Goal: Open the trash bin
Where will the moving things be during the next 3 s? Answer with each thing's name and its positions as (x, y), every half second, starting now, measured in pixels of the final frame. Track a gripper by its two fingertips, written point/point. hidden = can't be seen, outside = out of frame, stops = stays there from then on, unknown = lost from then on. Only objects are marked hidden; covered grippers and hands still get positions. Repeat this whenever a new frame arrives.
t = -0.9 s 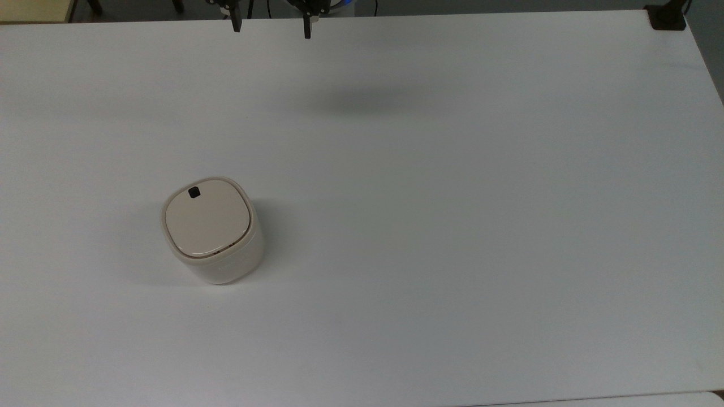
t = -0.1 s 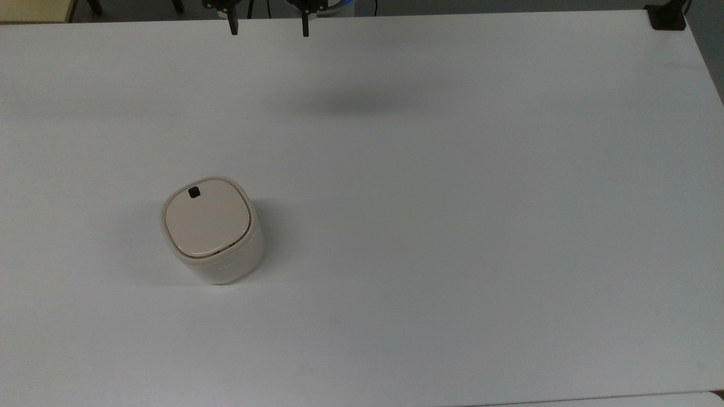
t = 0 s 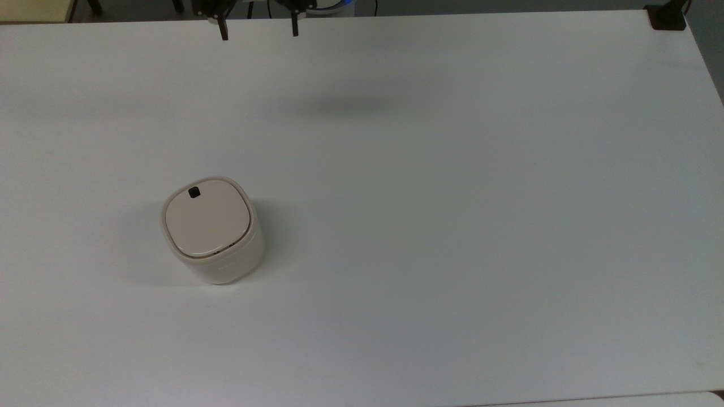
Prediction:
gripper: (230, 39)/(292, 36) (200, 113)/(219, 114) (188, 175)/(188, 175) (193, 196)/(193, 196) (179, 188)/(180, 189) (187, 100)/(195, 101) (229, 43)/(290, 51)

